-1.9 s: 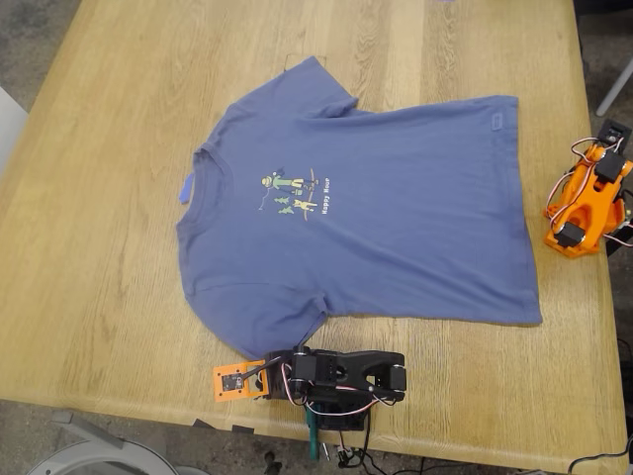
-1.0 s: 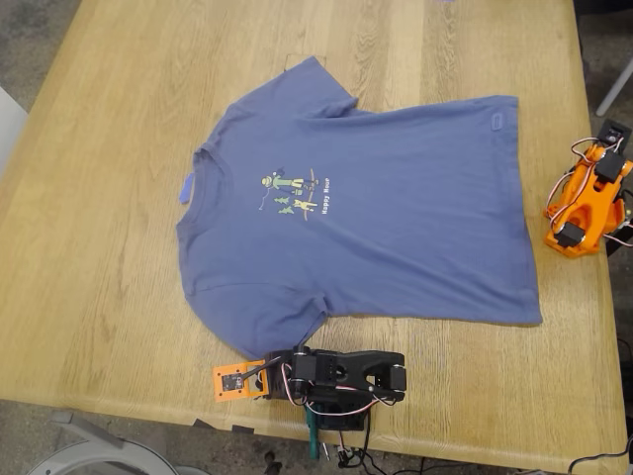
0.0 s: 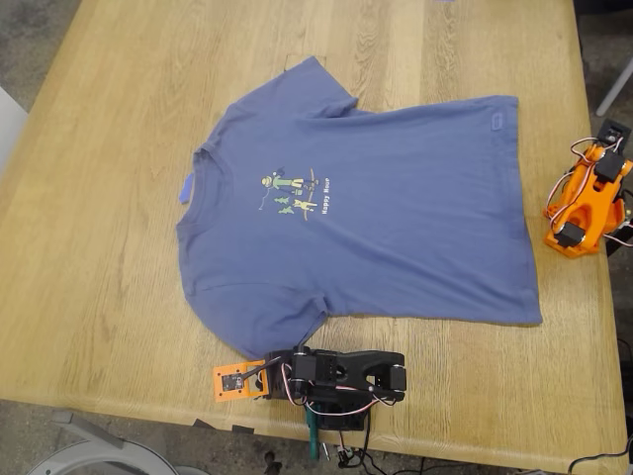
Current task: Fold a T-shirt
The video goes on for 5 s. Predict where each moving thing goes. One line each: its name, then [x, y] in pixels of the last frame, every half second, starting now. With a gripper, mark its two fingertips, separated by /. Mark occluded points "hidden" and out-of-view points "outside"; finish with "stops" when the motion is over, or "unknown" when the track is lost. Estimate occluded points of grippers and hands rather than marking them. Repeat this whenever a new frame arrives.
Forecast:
left gripper: [260, 393]/[270, 387] [263, 388]/[271, 383] [256, 386]/[273, 373] [243, 382]/[277, 358] [240, 371]/[284, 344] [236, 360]/[290, 330] [228, 328]/[282, 304] [233, 305]/[283, 284] [230, 286]/[278, 266] [205, 272]/[249, 251] [185, 269]/[225, 244]
right gripper: [582, 162]/[578, 169] [580, 162]/[576, 169] [575, 159]/[569, 165] [565, 149]/[554, 157] [554, 132]/[539, 146] [544, 116]/[524, 135] [491, 136]/[482, 160] [460, 163]/[459, 194] [437, 171]/[441, 206] [405, 188]/[410, 224] [383, 202]/[388, 238]

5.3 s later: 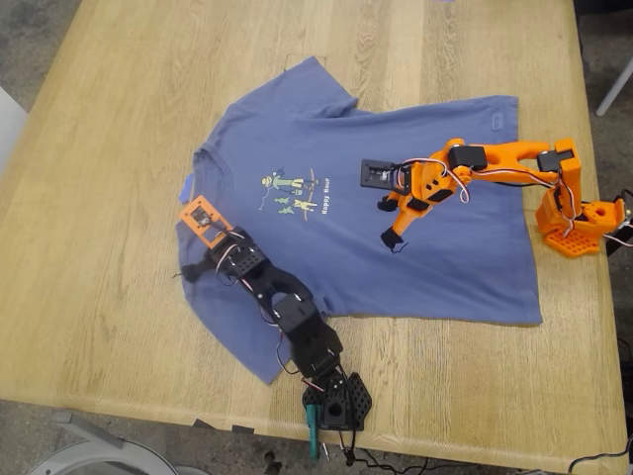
blue T-shirt: [346, 215] [346, 215] [345, 214] [346, 213] [349, 212] [352, 211] [355, 211] [358, 212] [361, 214] [364, 214] [364, 205]
left gripper: [184, 274]/[220, 247] [177, 278]/[210, 251] [174, 268]/[206, 243] [185, 255]/[209, 236] [197, 238]/[213, 227] [210, 222]/[219, 218] [223, 220]/[230, 216] [236, 223]/[243, 218] [248, 226]/[255, 221] [262, 222]/[270, 217] [282, 208]/[291, 204]
right gripper: [381, 205]/[387, 240] [382, 210]/[387, 244] [384, 213]/[388, 246] [382, 213]/[383, 246] [383, 218]/[383, 250] [387, 226]/[388, 258] [385, 231]/[384, 261] [378, 240]/[376, 265] [373, 255]/[372, 269] [373, 257]/[373, 267] [360, 226]/[362, 234]

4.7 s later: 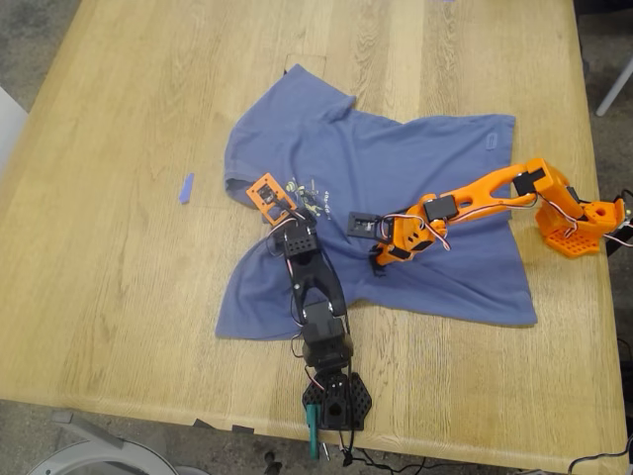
blue T-shirt: [366, 214] [363, 199] [372, 179] [380, 168] [388, 163] stops
left gripper: [269, 218]/[277, 214] [291, 201]/[300, 198] [328, 178]/[336, 175] [378, 177]/[387, 177] [438, 191]/[448, 194] [454, 203]/[465, 208] [451, 214]/[473, 225] [441, 214]/[474, 231] [432, 210]/[471, 232] [432, 205]/[465, 223] [427, 198]/[455, 213]
right gripper: [374, 255]/[375, 264] [351, 207]/[353, 214] [360, 156]/[362, 163] [383, 130]/[385, 137] [416, 120]/[416, 127] [433, 121]/[433, 128] stops

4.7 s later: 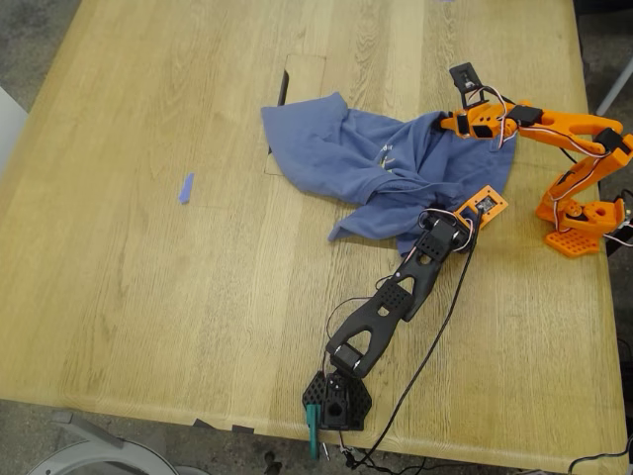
blue T-shirt: [391, 166] [390, 165] [388, 162] [382, 156] [375, 146] [386, 150] [424, 150] [469, 150] [477, 153] [496, 154] [500, 126]
left gripper: [431, 203]/[462, 220] [424, 195]/[450, 209] [415, 188]/[437, 199] [399, 176]/[421, 184] [386, 144]/[408, 151] [400, 119]/[423, 128] [421, 119]/[449, 135] [444, 126]/[478, 149] [448, 143]/[479, 171] [463, 154]/[491, 184] [435, 121]/[472, 155]
right gripper: [437, 120]/[437, 127] [437, 120]/[437, 127] [436, 118]/[436, 125] [435, 109]/[434, 117] [444, 89]/[441, 97] [460, 71]/[457, 80] [498, 48]/[492, 57] [540, 23]/[532, 33] [562, 28]/[555, 39] [588, 29]/[581, 40] [609, 10]/[600, 20]

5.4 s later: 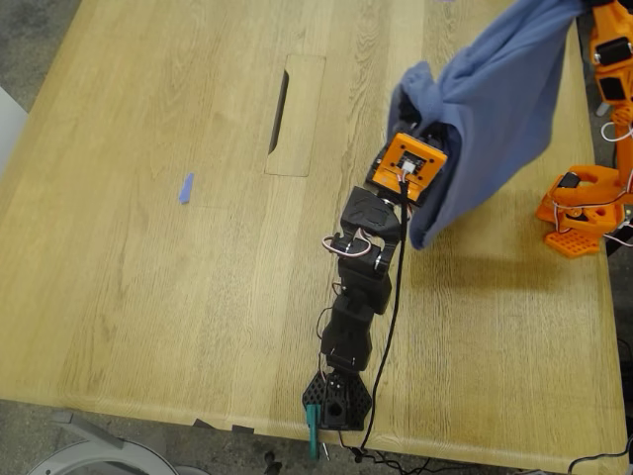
blue T-shirt: [483, 111] [437, 115] [419, 124] [429, 150] [445, 177] [462, 202] [444, 219] [416, 234] [396, 229] [379, 212] [363, 194]
left gripper: [407, 99]/[444, 127] [354, 89]/[399, 115] [339, 99]/[385, 120] [367, 126]/[411, 155] [395, 163]/[433, 196] [416, 205]/[446, 236] [389, 211]/[417, 234] [351, 209]/[377, 222] [319, 199]/[344, 206] [292, 184]/[316, 187] [265, 169]/[288, 169]
right gripper: [590, 0]/[582, 3] [554, 0]/[545, 4] [549, 0]/[540, 7] [554, 21]/[545, 32] [551, 51]/[544, 64] [544, 84]/[538, 99] [503, 106]/[499, 119] [454, 124]/[450, 136] [417, 123]/[414, 133] [389, 108]/[385, 118] [361, 94]/[356, 102]

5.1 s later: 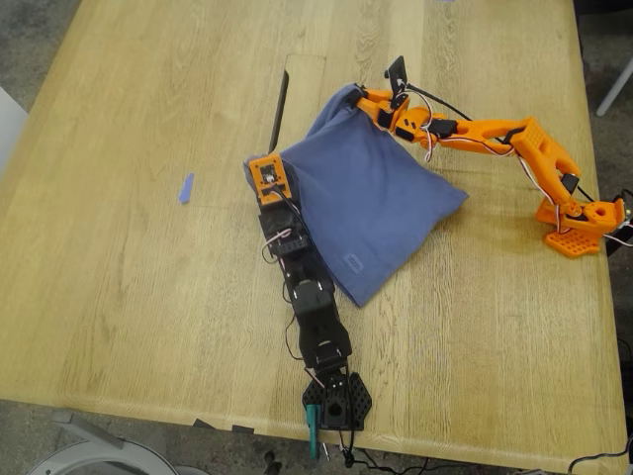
blue T-shirt: [360, 191] [360, 190] [361, 190] [361, 189] [367, 194] [370, 199] [373, 205] [375, 211] [379, 214] [382, 218] [385, 221]
left gripper: [259, 166]/[283, 165] [262, 168]/[286, 167] [266, 170]/[289, 169] [269, 171]/[292, 171] [296, 186]/[320, 185] [316, 206]/[340, 207] [333, 228]/[359, 231] [351, 249]/[377, 255] [346, 254]/[384, 263] [336, 256]/[389, 268] [326, 257]/[393, 272]
right gripper: [355, 91]/[350, 99] [360, 91]/[357, 99] [365, 91]/[363, 100] [370, 91]/[370, 100] [401, 101]/[404, 108] [420, 122]/[423, 130] [435, 146]/[438, 154] [451, 170]/[453, 179] [465, 176]/[464, 190] [478, 178]/[475, 198] [491, 180]/[485, 206]

